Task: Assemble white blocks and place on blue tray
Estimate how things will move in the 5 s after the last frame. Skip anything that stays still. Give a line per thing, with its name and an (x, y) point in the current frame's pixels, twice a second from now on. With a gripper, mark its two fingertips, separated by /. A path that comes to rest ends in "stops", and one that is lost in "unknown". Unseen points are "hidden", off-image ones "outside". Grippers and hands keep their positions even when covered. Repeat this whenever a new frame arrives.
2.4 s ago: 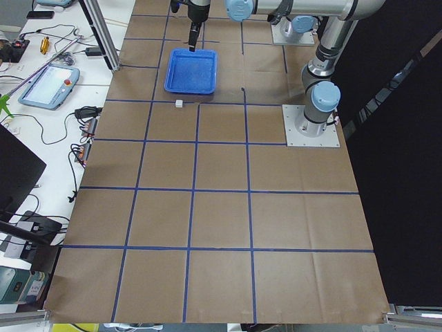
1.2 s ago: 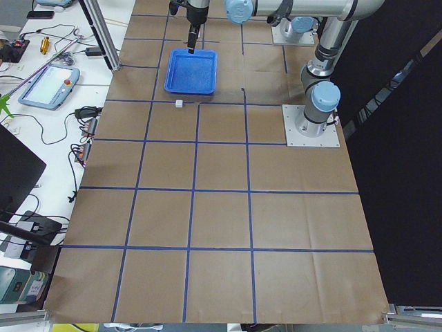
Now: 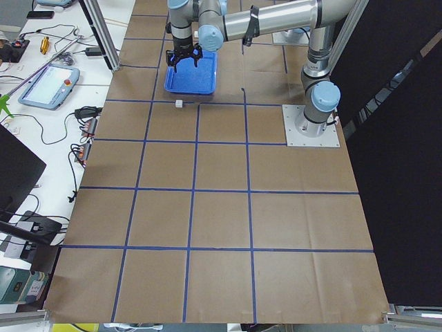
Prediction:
small white block: (179, 104) (179, 104) (179, 104) (178, 103) (177, 101) (175, 99) (184, 83) (191, 72) (193, 73) (196, 73) (198, 73)
robot's left gripper: (176, 72)/(195, 68) (169, 86)/(187, 87) (167, 96)/(184, 98) (173, 103)/(190, 104) (175, 105)/(185, 106) (174, 102)/(181, 103) (179, 82)/(186, 83) (190, 76)/(196, 76) (192, 76)/(198, 76) (193, 74)/(199, 74) (188, 68)/(203, 70)
robot's right gripper: outside outside outside outside (206, 9)/(192, 11) (207, 19)/(193, 20) (207, 27)/(193, 27) (207, 31)/(193, 31) (206, 32)/(192, 31) stops

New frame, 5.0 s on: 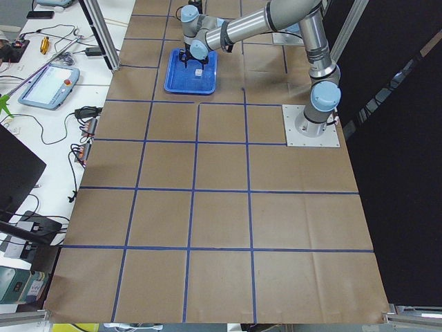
small white block: hidden hidden hidden hidden hidden hidden (198, 57) (198, 61) (198, 65) stops
robot's left gripper: (188, 68)/(203, 69) (188, 54)/(205, 55) (192, 37)/(211, 36) (193, 36)/(212, 30) (192, 40)/(206, 31) (196, 41)/(203, 29) stops
robot's right gripper: (205, 34)/(194, 34) (202, 35)/(196, 34) (200, 33)/(194, 33) (195, 27)/(190, 27) (198, 33)/(192, 33) (202, 47)/(196, 47) (203, 59)/(197, 58) (202, 63)/(196, 62) (203, 65)/(198, 64) stops

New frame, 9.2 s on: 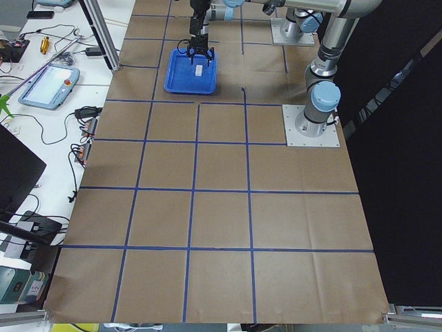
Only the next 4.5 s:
robot's right gripper: (209, 67)/(194, 65) (209, 67)/(194, 64) (207, 58)/(193, 56) (205, 38)/(192, 35) (204, 15)/(196, 7) outside outside outside outside outside

